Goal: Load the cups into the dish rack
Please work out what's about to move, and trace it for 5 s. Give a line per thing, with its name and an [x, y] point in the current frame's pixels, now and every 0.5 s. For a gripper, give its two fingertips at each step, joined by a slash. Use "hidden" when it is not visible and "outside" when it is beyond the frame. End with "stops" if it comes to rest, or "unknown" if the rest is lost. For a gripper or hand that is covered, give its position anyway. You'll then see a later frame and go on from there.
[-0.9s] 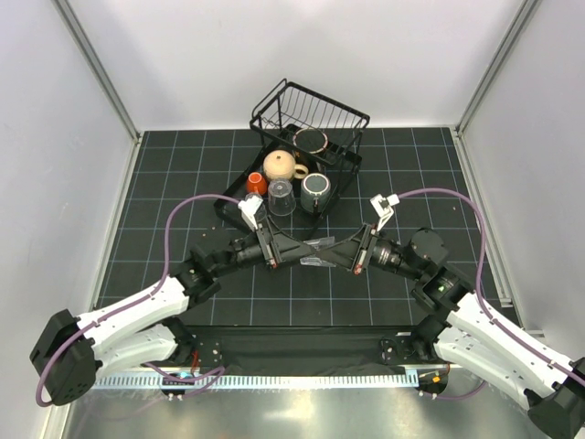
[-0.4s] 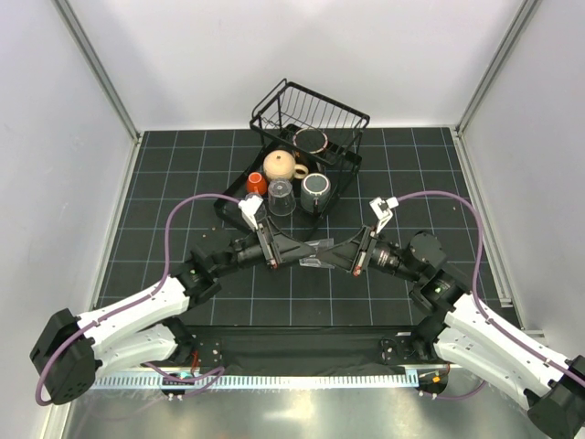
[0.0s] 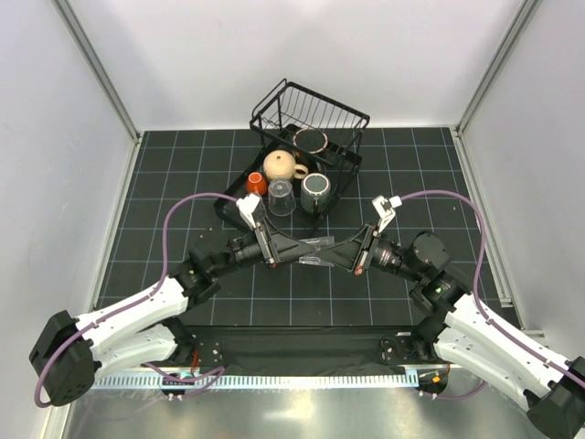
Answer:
clear plastic cup: [316, 252] [314, 245] [305, 230] [293, 220] [286, 224] stops
left gripper: [314, 247]/[312, 251] [311, 243]/[308, 246] [305, 230]/[300, 231] [300, 221]/[292, 217] [298, 224]/[287, 217] [299, 223]/[284, 218] [300, 222]/[283, 217] [292, 217]/[280, 216] [280, 235]/[274, 232] [266, 247]/[261, 241] [254, 252]/[248, 244]
right gripper: [315, 253]/[319, 256] [323, 252]/[327, 256] [341, 250]/[345, 255] [357, 253]/[360, 256] [358, 254]/[361, 257] [355, 254]/[359, 258] [354, 255]/[357, 259] [352, 257]/[355, 261] [344, 261]/[348, 265] [342, 265]/[347, 269] [344, 269]/[348, 273]

